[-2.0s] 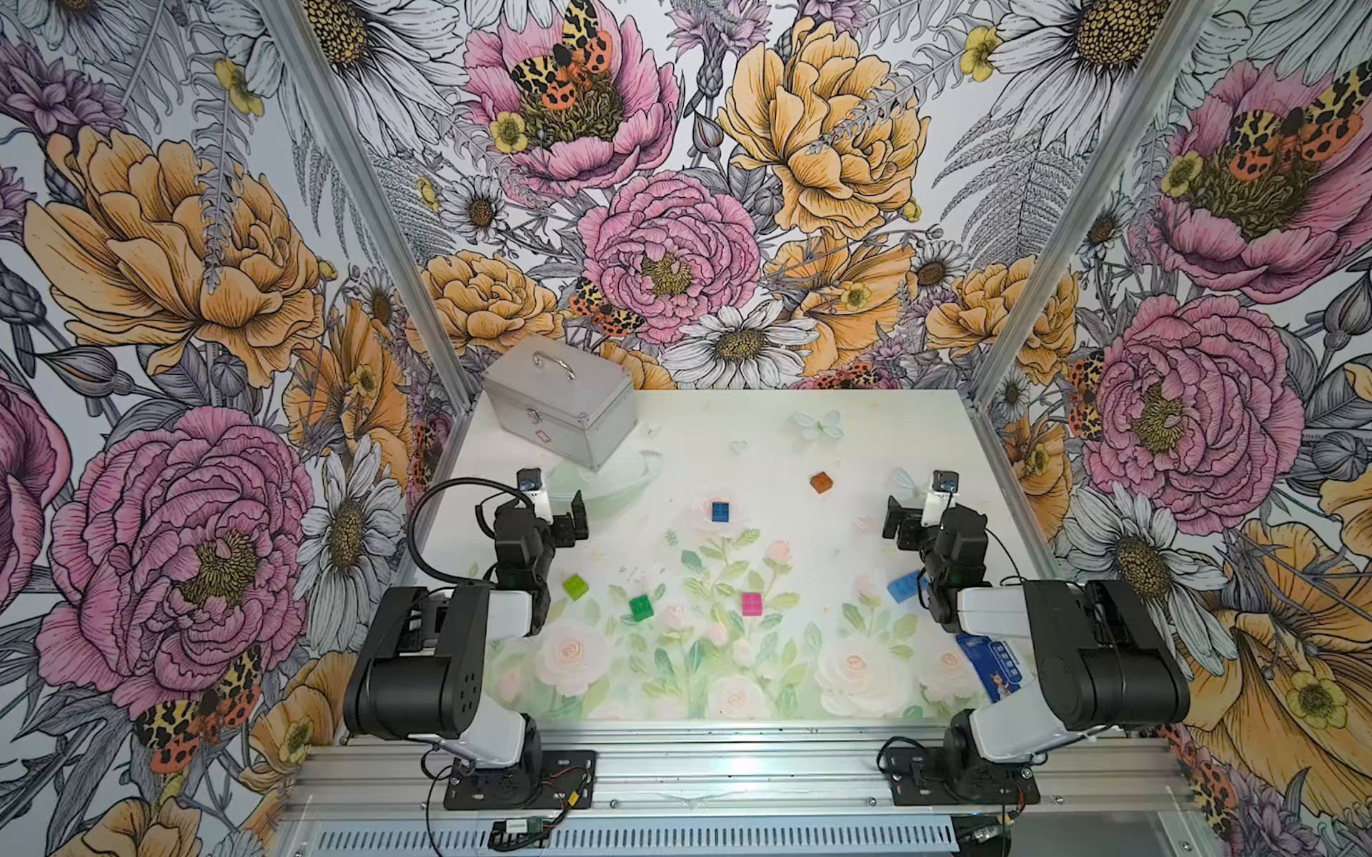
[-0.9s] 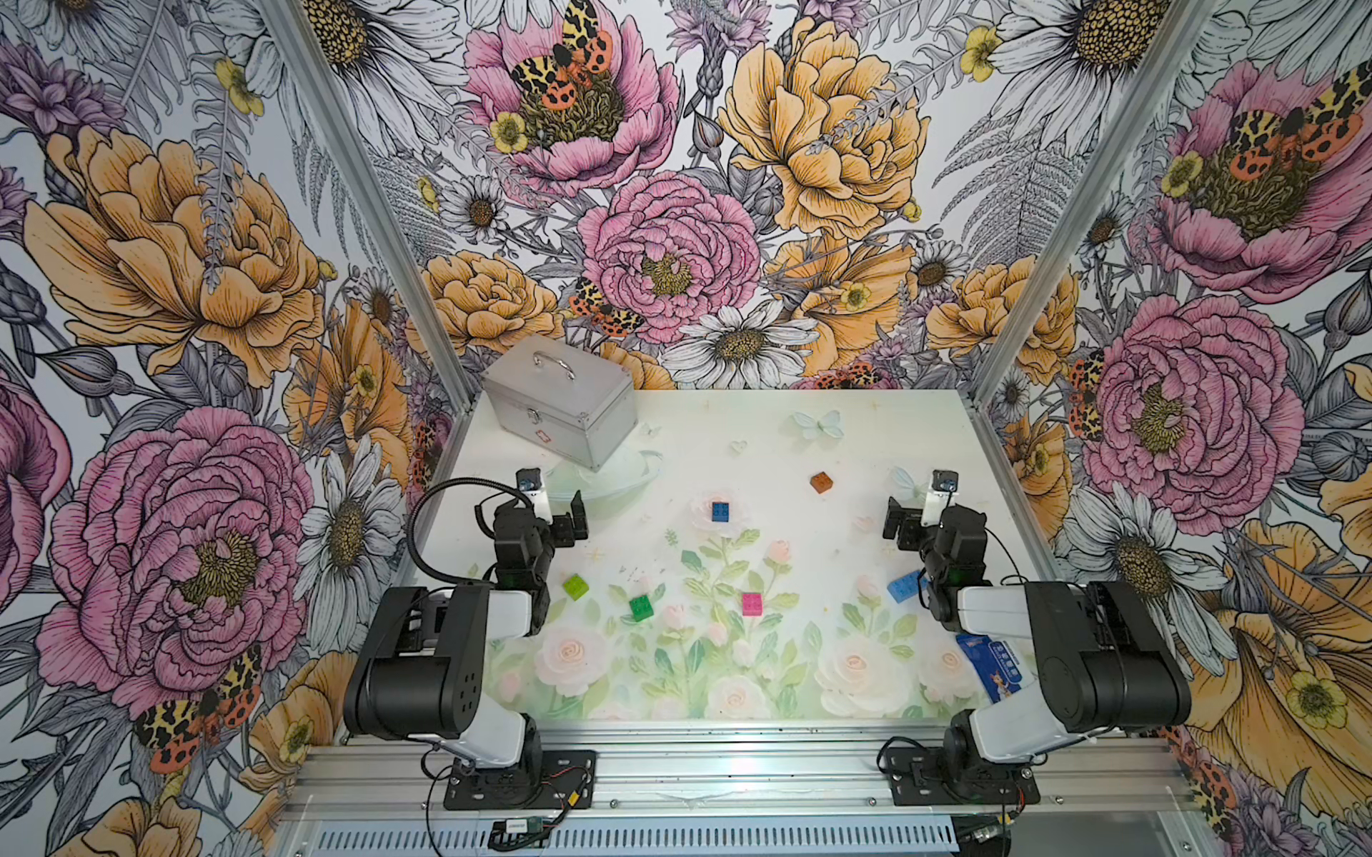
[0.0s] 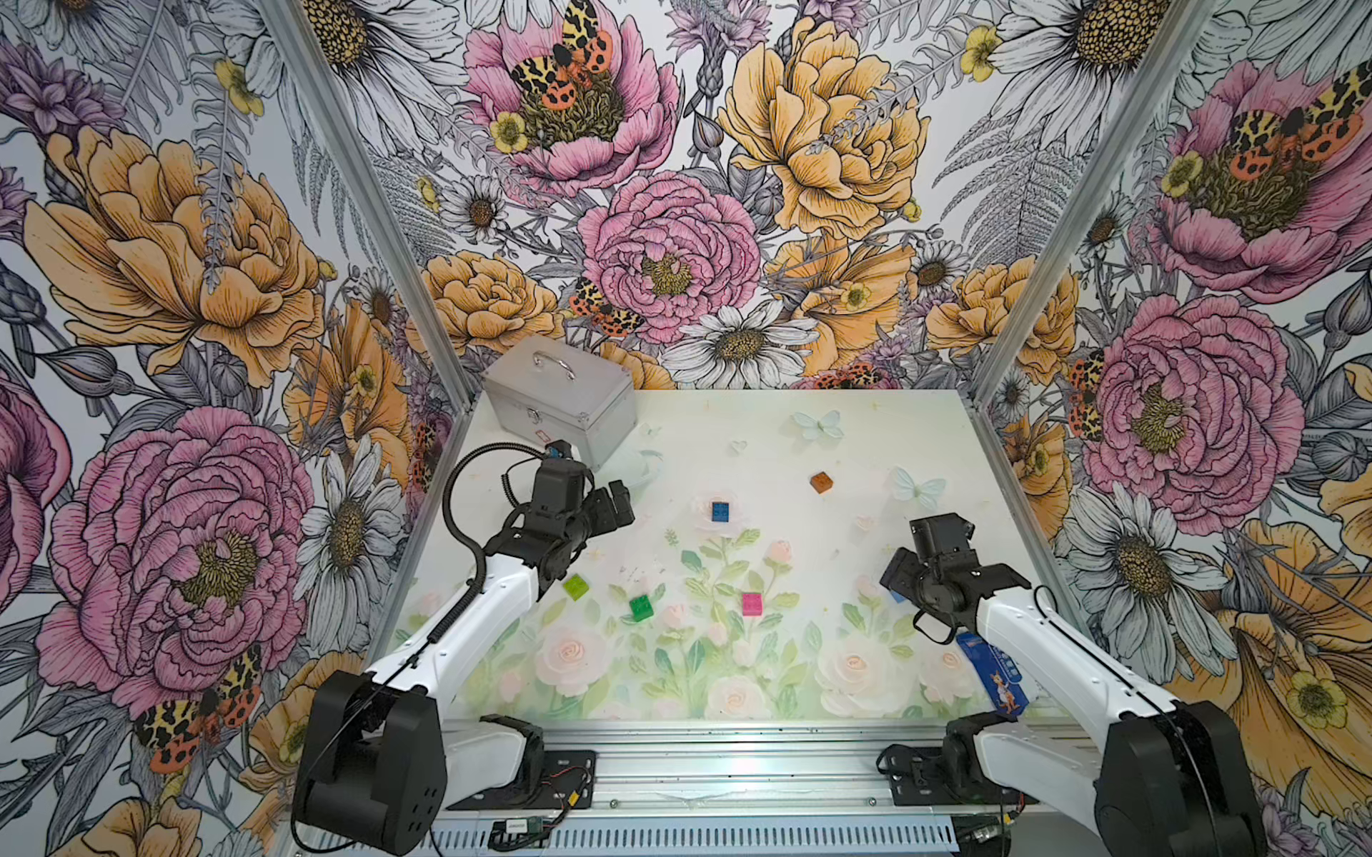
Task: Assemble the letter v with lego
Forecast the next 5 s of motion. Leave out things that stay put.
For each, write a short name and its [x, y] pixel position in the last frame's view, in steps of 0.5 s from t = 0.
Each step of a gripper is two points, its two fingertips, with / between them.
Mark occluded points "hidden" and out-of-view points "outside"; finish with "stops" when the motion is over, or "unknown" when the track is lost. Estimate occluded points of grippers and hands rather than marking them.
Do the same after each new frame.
small dark blue lego brick: [720, 510] [720, 510] hidden hidden hidden hidden [712, 557] stops
long light blue lego brick: [907, 585] [906, 585] [903, 585] [900, 583] hidden hidden [772, 539] [719, 549] stops
left gripper: [630, 514]/[620, 482] [707, 509]/[696, 484] [734, 516]/[705, 514] [728, 525]/[703, 525] [722, 545]/[698, 545] [717, 561]/[695, 557] [661, 549]/[650, 515] [613, 566]/[594, 533] stops
right gripper: [883, 581]/[900, 551] [887, 588]/[898, 559] [889, 591]/[888, 565] [873, 588]/[867, 564] [827, 579]/[821, 555] [809, 575]/[803, 551] [776, 555]/[774, 530] [722, 559]/[722, 538] stops

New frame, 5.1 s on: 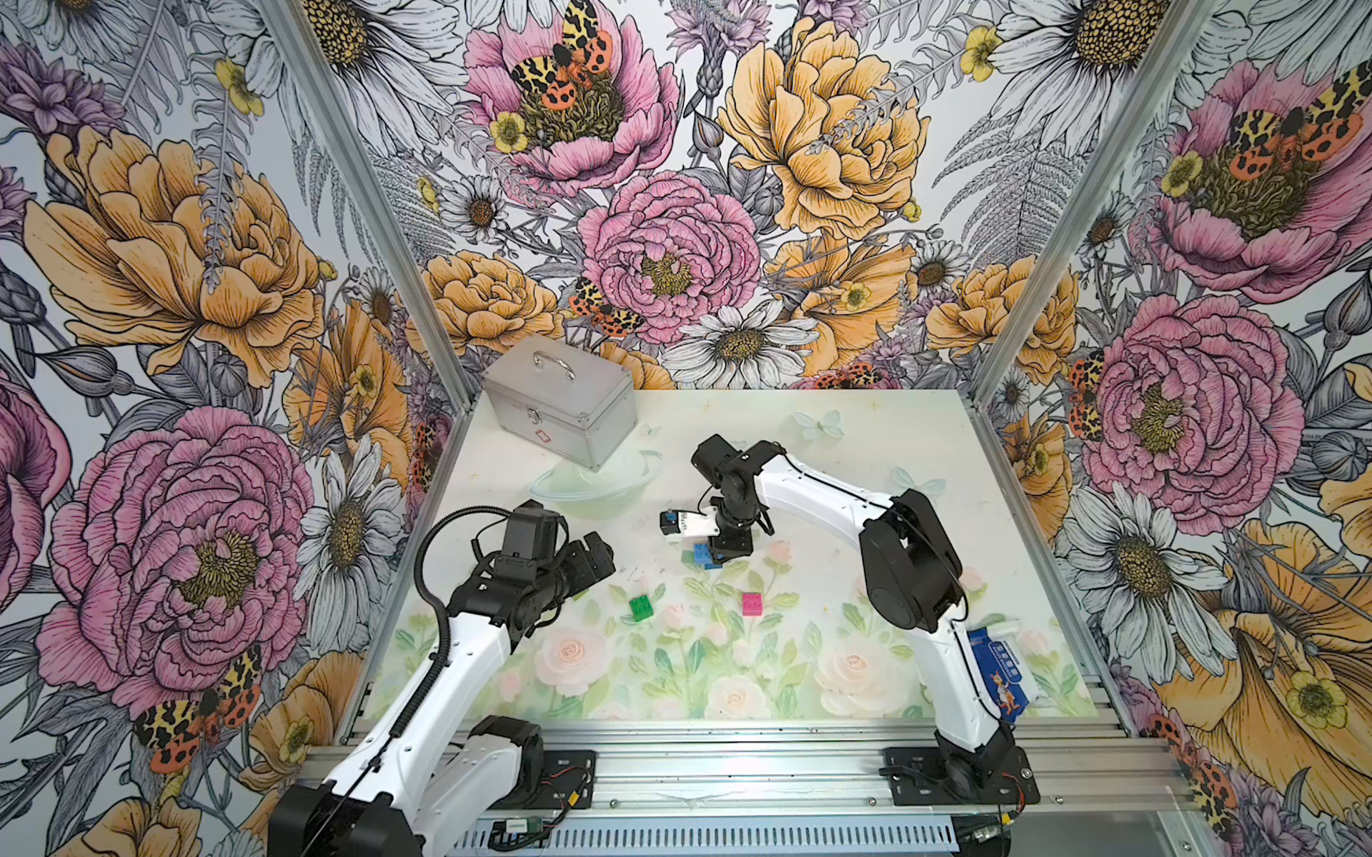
left gripper: [613, 566]/[594, 533] [613, 566]/[594, 533] [613, 566]/[594, 533] [613, 566]/[594, 533] [619, 562]/[601, 529] [627, 558]/[610, 524] [635, 556]/[620, 522] [659, 545]/[639, 516] [685, 535]/[661, 512] [710, 541]/[685, 521] [715, 543]/[691, 524]
right gripper: [714, 561]/[714, 542] [714, 561]/[714, 542] [718, 563]/[718, 542] [718, 563]/[718, 542] [720, 542]/[715, 517] [723, 517]/[711, 488] [739, 521]/[724, 488] [741, 576]/[736, 546] [736, 611]/[739, 586] stops

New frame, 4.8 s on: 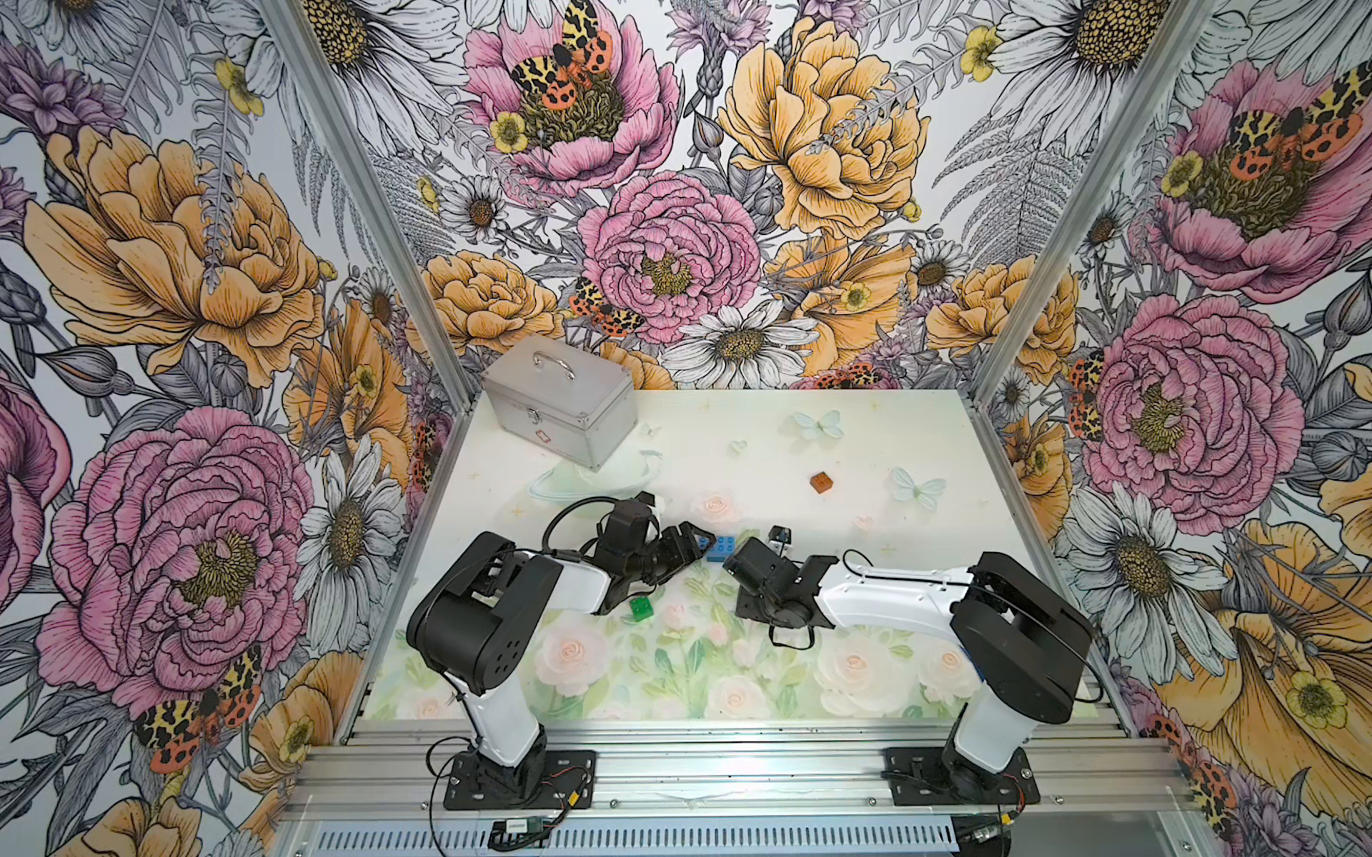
right gripper: [742, 613]/[746, 593] [742, 613]/[746, 593] [736, 554]/[738, 537] [727, 545]/[729, 527] stops

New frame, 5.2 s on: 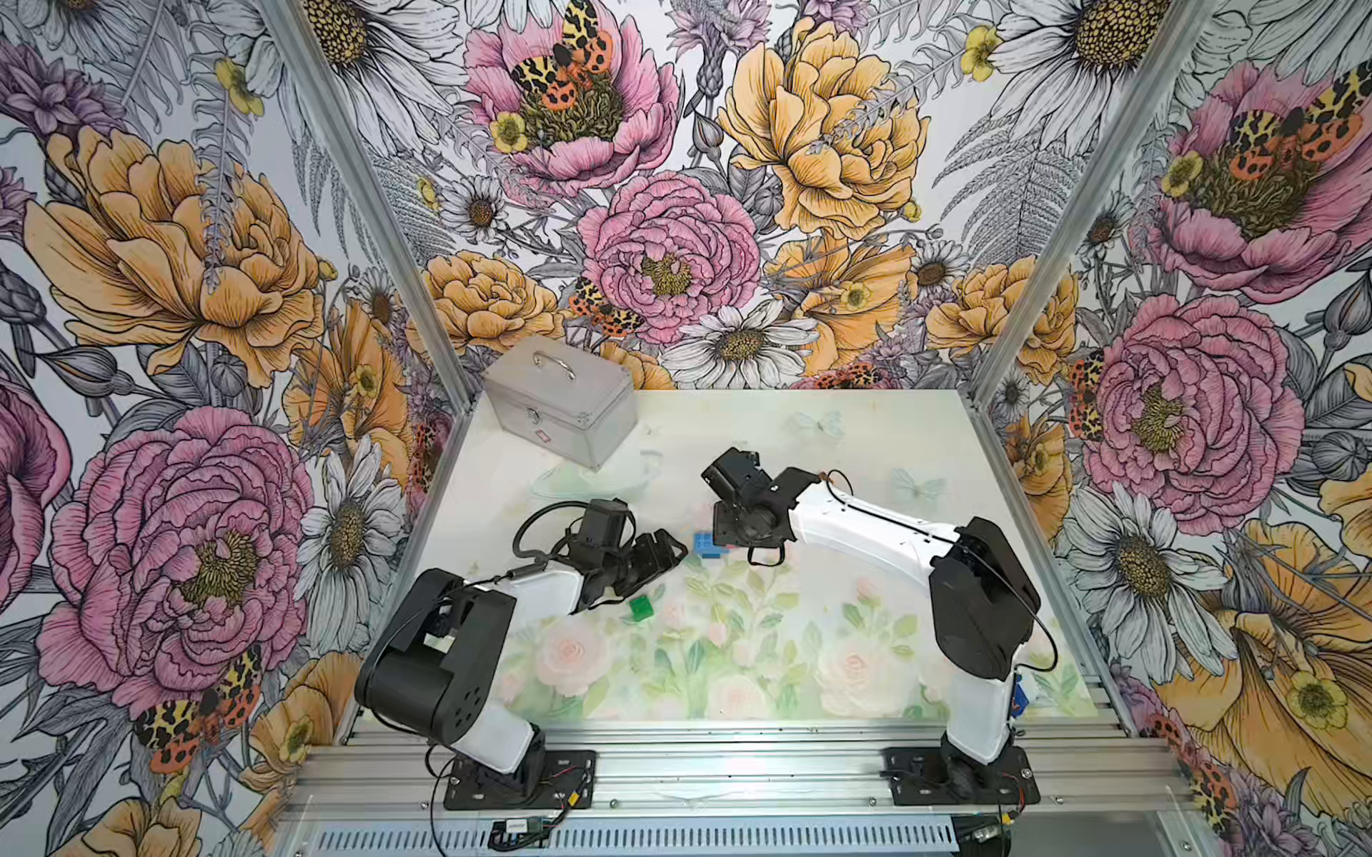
left gripper: [688, 551]/[662, 529] [656, 576]/[632, 555] [652, 583]/[631, 562] [652, 585]/[633, 564] [654, 587]/[635, 566] [654, 592]/[635, 570] [655, 606]/[639, 580] [650, 615]/[639, 588] [656, 611]/[645, 585] [665, 598]/[655, 575] [687, 560]/[679, 543]
right gripper: [718, 542]/[718, 518] [722, 561]/[746, 546] [721, 539]/[747, 530] [724, 536]/[740, 526] [722, 538]/[729, 523] [718, 540]/[722, 525] stops

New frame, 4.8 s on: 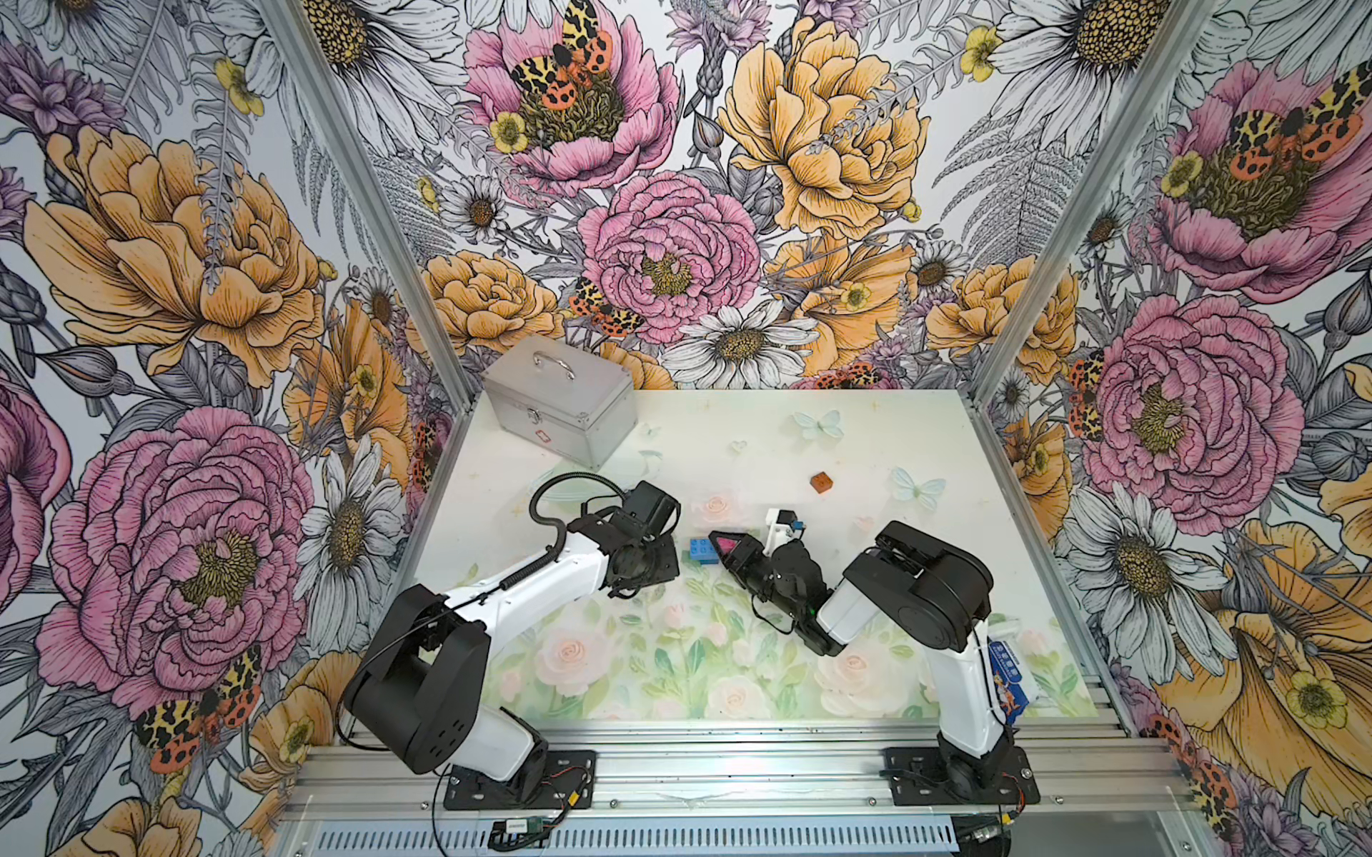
left gripper: [675, 574]/[669, 553] [699, 547]/[689, 534] [701, 552]/[690, 538] [704, 544]/[686, 538] [706, 544]/[686, 539] [707, 546]/[685, 543] [706, 548]/[678, 548] [707, 521]/[701, 484] [669, 544]/[662, 508] [660, 546]/[654, 508] [655, 551]/[649, 512]
right gripper: [718, 551]/[720, 533] [718, 553]/[723, 533] [720, 553]/[725, 533] [721, 551]/[725, 531] [722, 551]/[727, 531] [722, 551]/[727, 531] [722, 551]/[727, 531] [722, 551]/[727, 531] [727, 553]/[740, 531] [756, 575]/[762, 538] [744, 571]/[749, 530]

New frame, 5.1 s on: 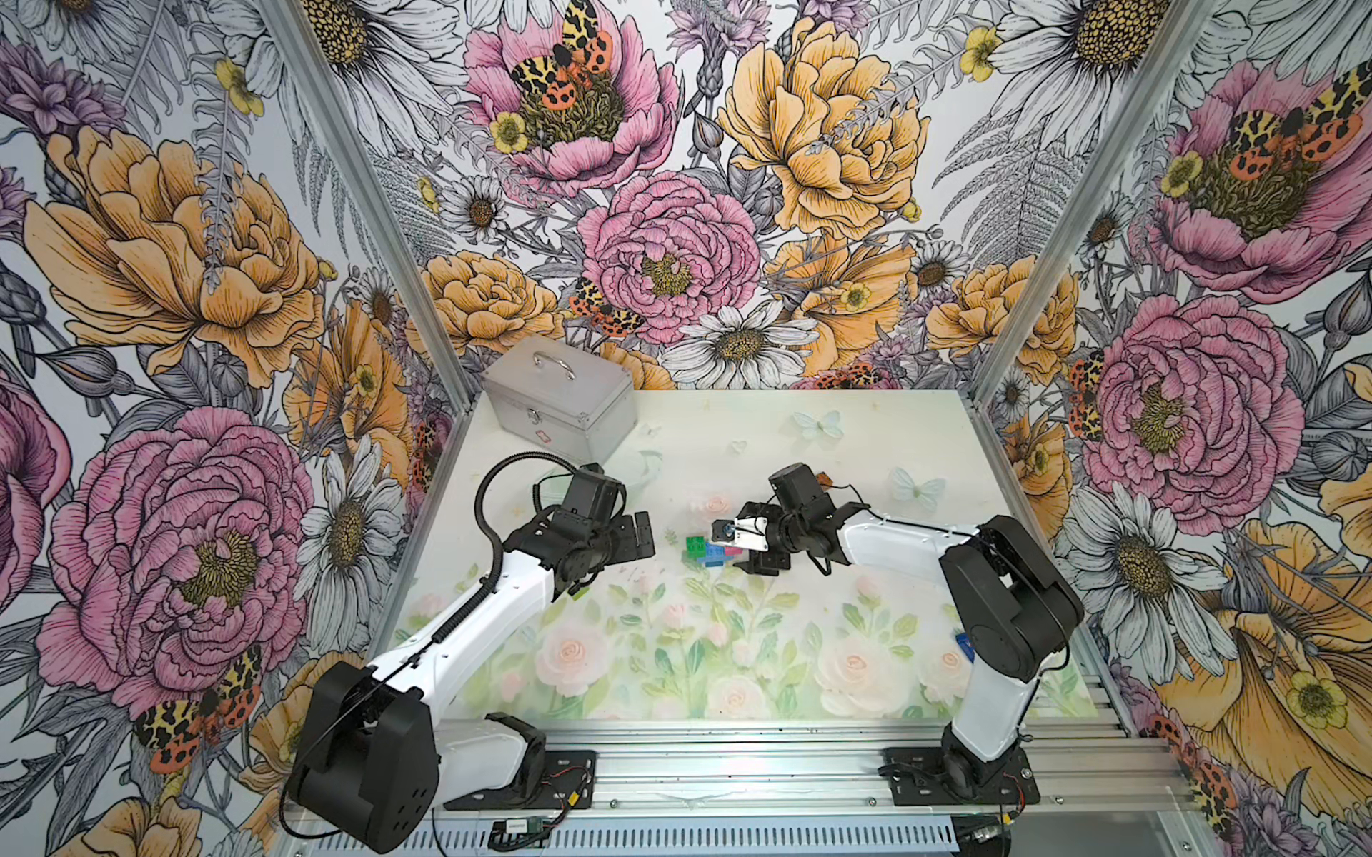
left gripper: [654, 553]/[647, 514] [649, 555]/[643, 516] [644, 553]/[637, 514] [643, 553]/[637, 514] [645, 556]/[637, 516] [645, 563]/[637, 525] [672, 575]/[666, 540] [687, 581]/[681, 548] [657, 581]/[647, 548] [637, 578]/[624, 548] [635, 578]/[622, 546]
right gripper: [737, 568]/[742, 527] [726, 559]/[729, 538] [721, 559]/[729, 538] [711, 574]/[723, 549] [712, 571]/[724, 547] [731, 557]/[737, 529] [761, 563]/[759, 531] [774, 571]/[769, 535] [752, 581]/[748, 540] [727, 576]/[725, 544] [718, 581]/[716, 551]

